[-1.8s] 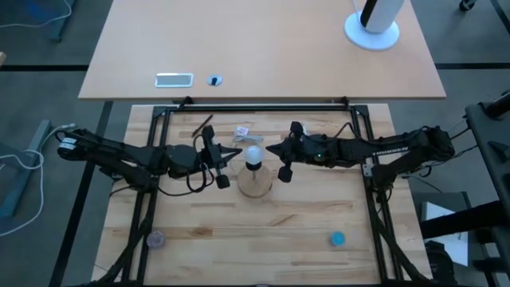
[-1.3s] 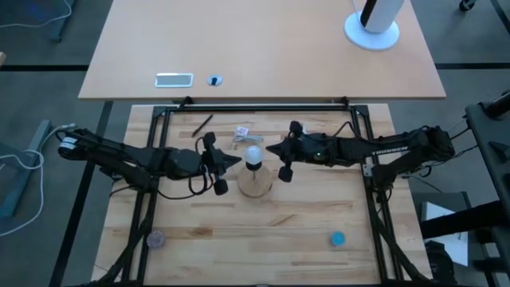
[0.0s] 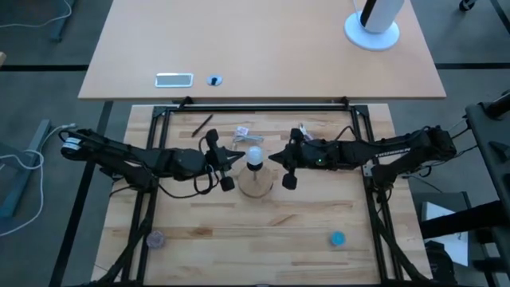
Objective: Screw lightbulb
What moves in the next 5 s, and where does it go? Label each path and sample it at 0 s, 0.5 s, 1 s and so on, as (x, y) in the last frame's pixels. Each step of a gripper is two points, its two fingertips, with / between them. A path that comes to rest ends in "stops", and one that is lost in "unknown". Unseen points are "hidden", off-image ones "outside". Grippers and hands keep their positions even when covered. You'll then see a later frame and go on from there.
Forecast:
robot's left gripper: (245, 154)/(245, 154) (247, 155)/(247, 155) (249, 154)/(249, 154) (243, 150)/(243, 150) (245, 160)/(245, 160) (247, 158)/(247, 158) (245, 157)/(245, 157) (246, 158)/(246, 158) (244, 156)/(244, 156) (243, 143)/(243, 143) (246, 147)/(246, 147)
robot's right gripper: (269, 158)/(269, 158) (268, 157)/(268, 157) (268, 156)/(268, 156) (272, 146)/(272, 146) (267, 148)/(267, 148) (263, 155)/(263, 155) (263, 158)/(263, 158) (263, 152)/(263, 152) (265, 154)/(265, 154) (263, 164)/(263, 164) (262, 159)/(262, 159)

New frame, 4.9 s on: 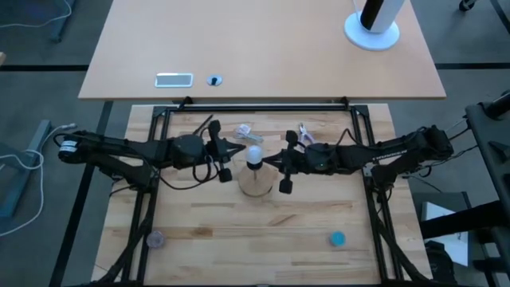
robot's left gripper: (245, 146)/(245, 146) (248, 151)/(248, 151) (248, 161)/(248, 161) (241, 148)/(241, 148) (248, 149)/(248, 149) (243, 153)/(243, 153) (247, 152)/(247, 152) (247, 162)/(247, 162) (242, 149)/(242, 149) (246, 152)/(246, 152) (246, 152)/(246, 152)

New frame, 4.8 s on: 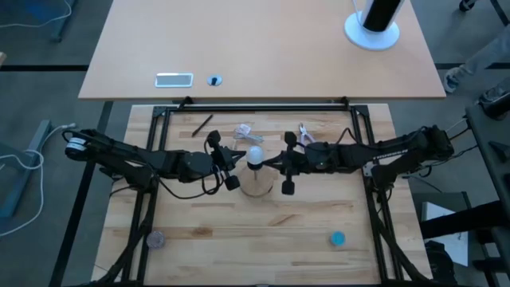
robot's right gripper: (263, 163)/(263, 163) (263, 162)/(263, 162) (265, 155)/(265, 155) (265, 161)/(265, 161) (263, 164)/(263, 164) (263, 164)/(263, 164) (263, 164)/(263, 164) (262, 162)/(262, 162) (263, 157)/(263, 157) (269, 154)/(269, 154) (265, 157)/(265, 157)

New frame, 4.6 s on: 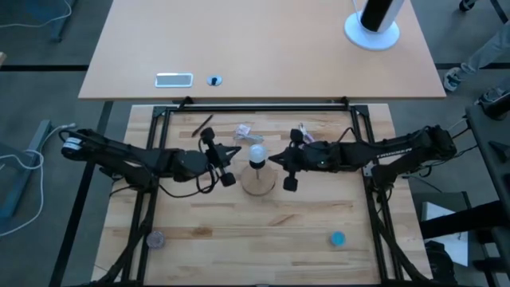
robot's left gripper: (241, 148)/(241, 148) (247, 149)/(247, 149) (242, 149)/(242, 149) (250, 151)/(250, 151) (244, 151)/(244, 151) (251, 151)/(251, 151) (249, 155)/(249, 155) (251, 148)/(251, 148) (249, 155)/(249, 155) (248, 147)/(248, 147) (250, 155)/(250, 155)

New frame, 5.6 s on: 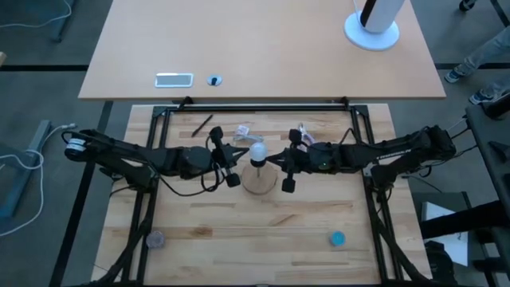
robot's left gripper: (249, 149)/(249, 149) (249, 157)/(249, 157) (250, 150)/(250, 150) (247, 155)/(247, 155) (249, 150)/(249, 150) (252, 158)/(252, 158) (253, 160)/(253, 160) (253, 160)/(253, 160) (249, 150)/(249, 150) stops

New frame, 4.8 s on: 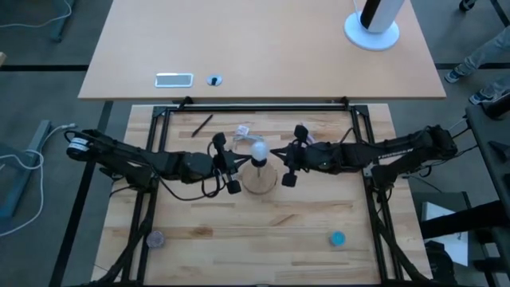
white light bulb: (259, 151) (258, 149) (257, 148) (257, 148) (257, 148) (257, 148) (257, 147) (257, 147) (257, 147) (255, 146) (264, 136)
robot's right gripper: (270, 151)/(270, 151) (277, 151)/(277, 151) (272, 151)/(272, 151) (268, 153)/(270, 149) (265, 158)/(269, 144) (260, 158)/(265, 144) (260, 158)/(264, 143) (260, 157)/(264, 143) (255, 160)/(259, 145) (253, 156)/(256, 145) (256, 147)/(258, 140)

